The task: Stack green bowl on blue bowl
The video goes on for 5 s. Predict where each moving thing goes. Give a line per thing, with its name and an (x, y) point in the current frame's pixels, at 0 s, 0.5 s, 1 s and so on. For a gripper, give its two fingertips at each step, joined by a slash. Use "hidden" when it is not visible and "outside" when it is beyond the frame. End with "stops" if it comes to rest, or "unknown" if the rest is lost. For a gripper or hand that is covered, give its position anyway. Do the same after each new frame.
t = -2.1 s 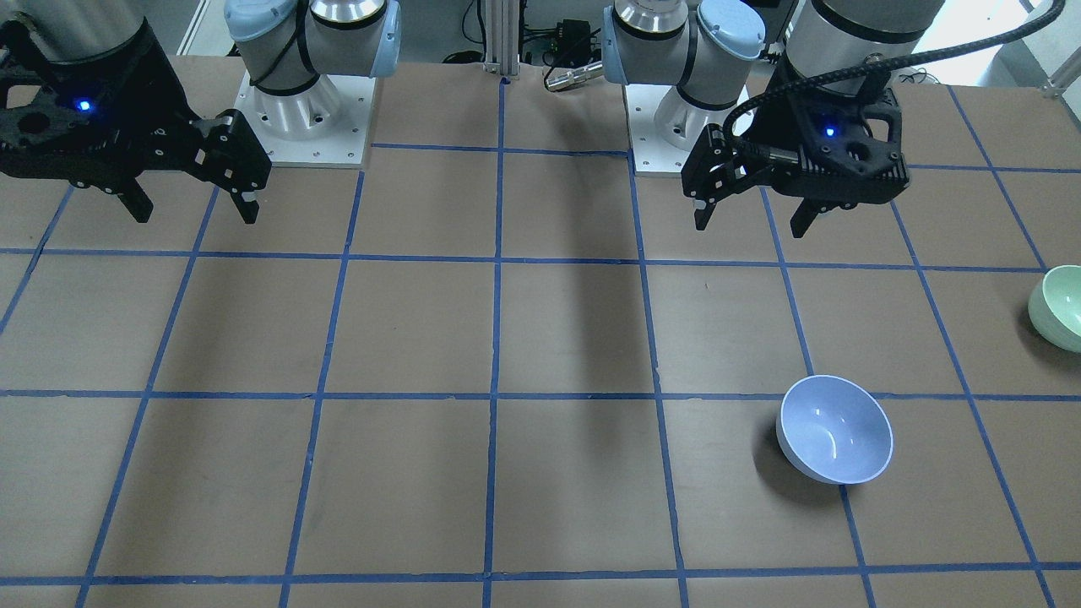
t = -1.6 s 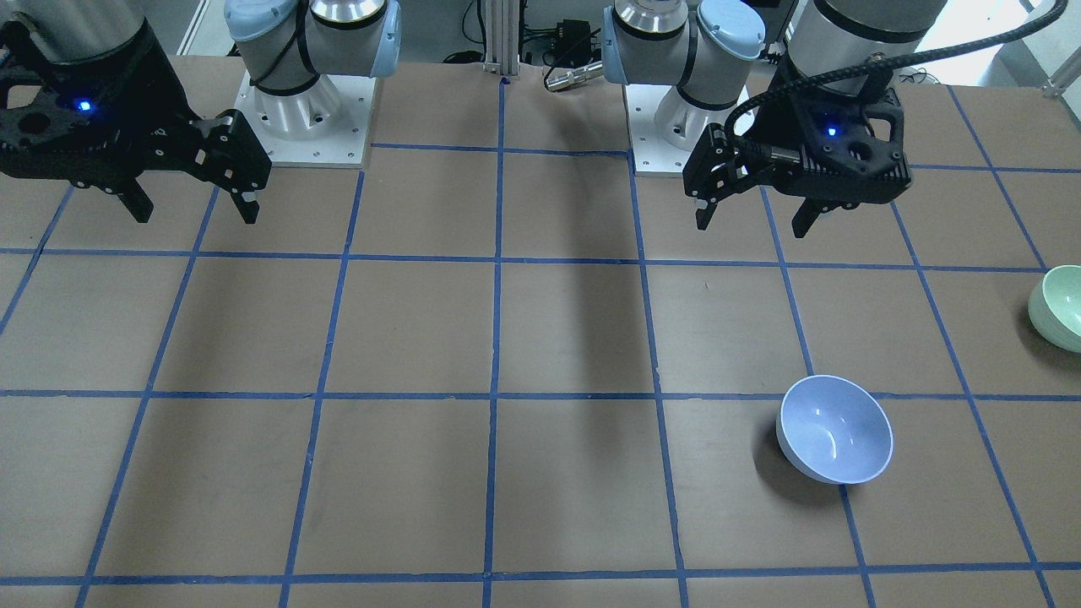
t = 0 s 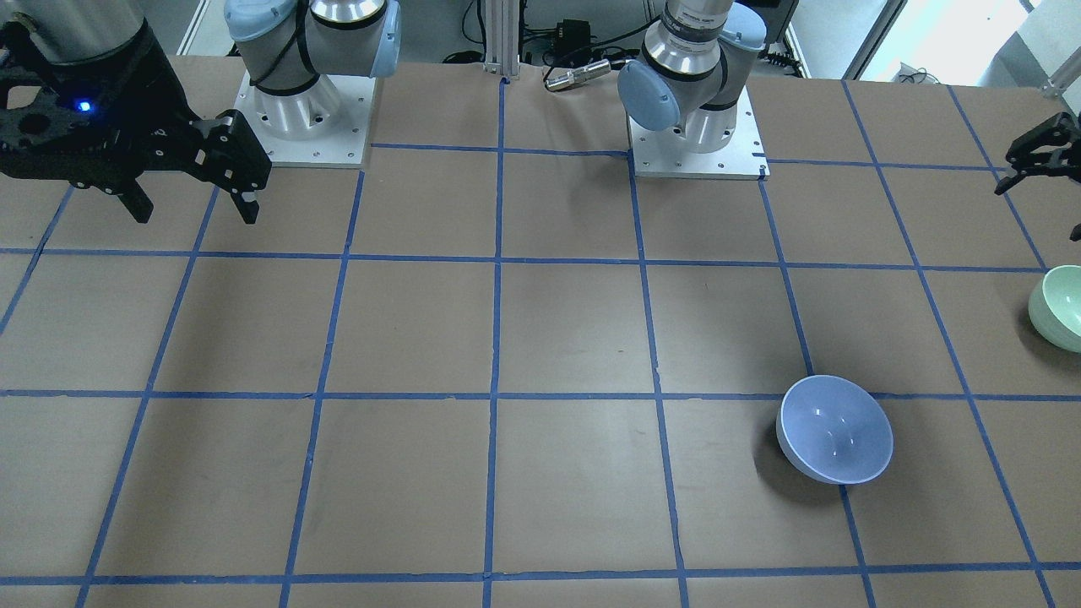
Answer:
robot's left gripper: (1068, 233)/(1000, 191) outside outside (1079, 303)/(1059, 258) (1064, 306)/(1046, 263) (1055, 305)/(1044, 277) (1049, 296)/(1046, 288) (1056, 294)/(1053, 286) outside outside (1034, 372)/(1032, 368)

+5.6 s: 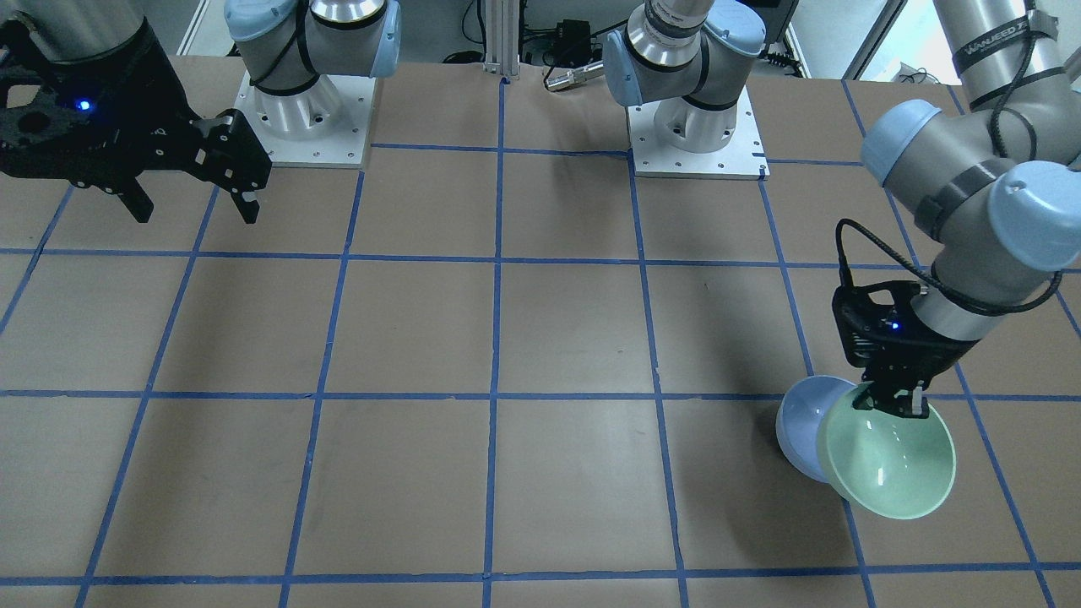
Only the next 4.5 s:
green bowl: (887, 453) (864, 442) (852, 435) (846, 431) (840, 427) stops
robot's left gripper: (862, 405)/(861, 401) (828, 398)/(827, 394) (839, 396)/(838, 393) (831, 389)/(830, 385) (825, 389)/(824, 384) (865, 406)/(842, 357) (906, 355)/(851, 296) (863, 279)/(783, 236) (803, 234)/(717, 216) (767, 226)/(683, 220)

